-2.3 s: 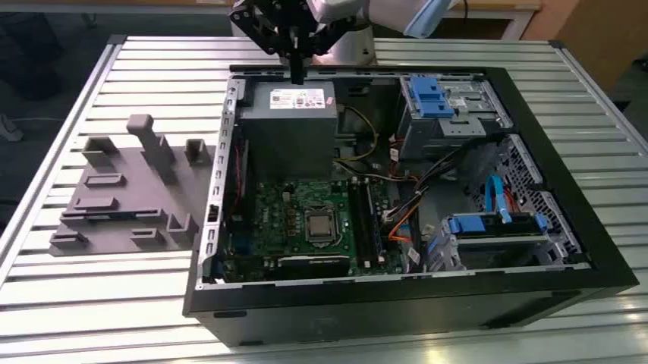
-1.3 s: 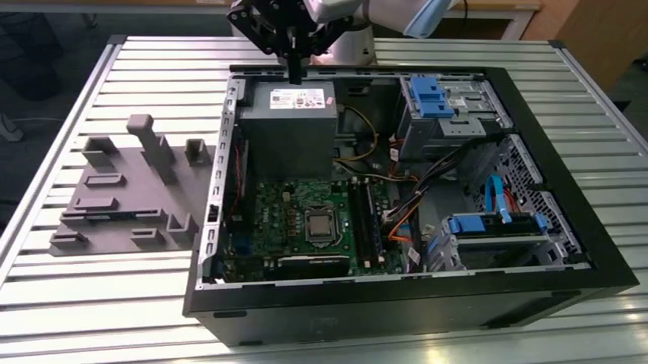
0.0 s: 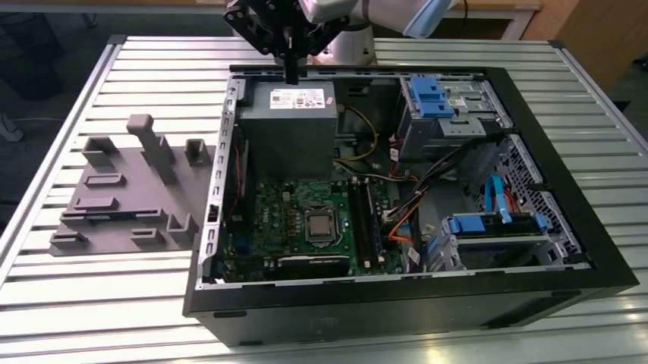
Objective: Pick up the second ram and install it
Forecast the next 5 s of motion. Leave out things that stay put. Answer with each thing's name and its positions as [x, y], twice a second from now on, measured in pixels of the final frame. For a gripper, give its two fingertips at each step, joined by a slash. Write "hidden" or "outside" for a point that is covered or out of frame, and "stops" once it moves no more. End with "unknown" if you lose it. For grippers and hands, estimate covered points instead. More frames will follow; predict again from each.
gripper: [294, 87]/[293, 87] [292, 87]/[292, 87] [290, 87]/[290, 87] [288, 87]/[287, 87] [285, 87]/[284, 87] [283, 88]/[282, 88] [280, 88]/[280, 88] [278, 88]/[278, 88] stops

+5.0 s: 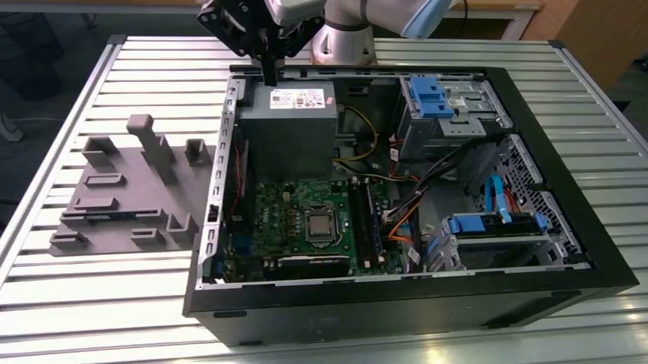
gripper: [273, 88]/[273, 88] [272, 89]/[272, 89] [271, 89]/[271, 89] [270, 89]/[270, 89] [269, 89]/[268, 89] [267, 89]/[267, 89] [266, 90]/[265, 90] [264, 90]/[264, 90] stops

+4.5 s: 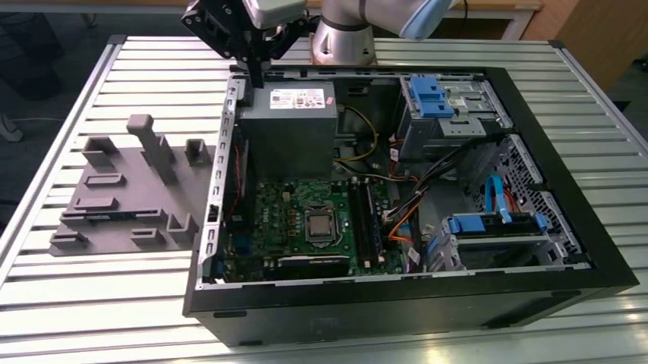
gripper: [261, 90]/[261, 90] [260, 90]/[259, 90] [258, 91]/[258, 91] [257, 91]/[256, 91] [256, 91]/[255, 91] [255, 91]/[254, 91] [253, 92]/[253, 92] [252, 92]/[251, 92] stops

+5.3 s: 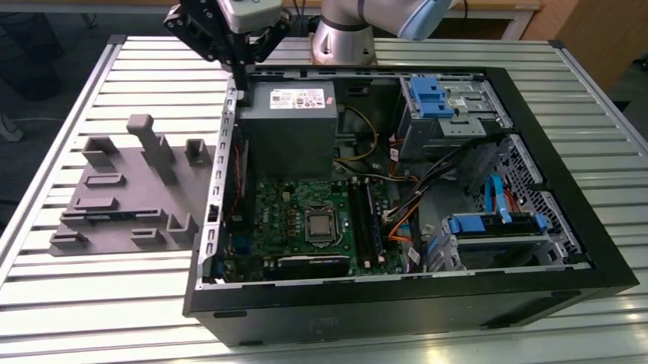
gripper: [247, 93]/[246, 93] [245, 93]/[245, 93] [244, 93]/[244, 93] [243, 94]/[243, 94] [242, 94]/[241, 94] [241, 94]/[240, 94] [240, 94]/[239, 94] [238, 95]/[238, 95] stops

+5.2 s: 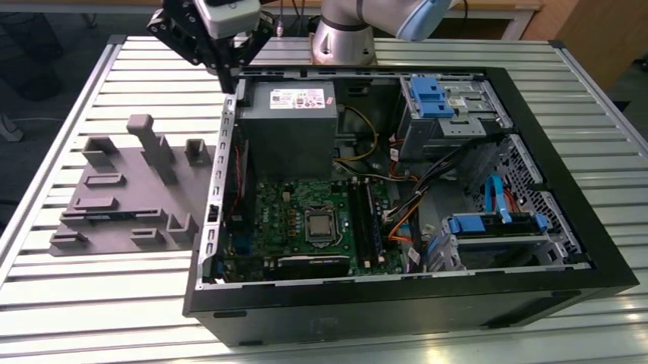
gripper: [233, 96]/[233, 96] [231, 96]/[231, 96] [228, 96]/[228, 96] [225, 96]/[224, 96] [222, 97]/[221, 97] [219, 97]/[218, 97] [215, 97]/[214, 97] [211, 97]/[210, 97] stops

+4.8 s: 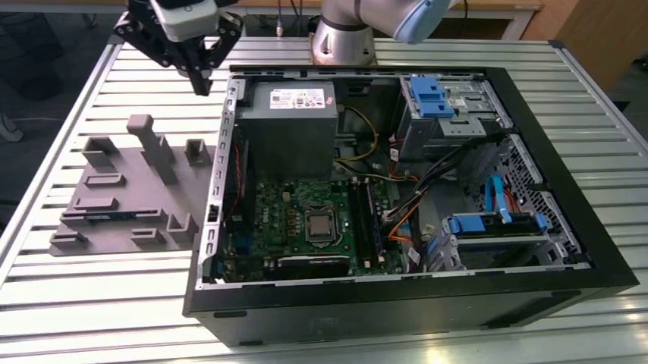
gripper: [207, 97]/[207, 97] [205, 97]/[205, 97] [204, 97]/[203, 97] [202, 98]/[201, 98] [201, 98]/[201, 98] [200, 98]/[199, 98] [199, 98]/[198, 98] stops

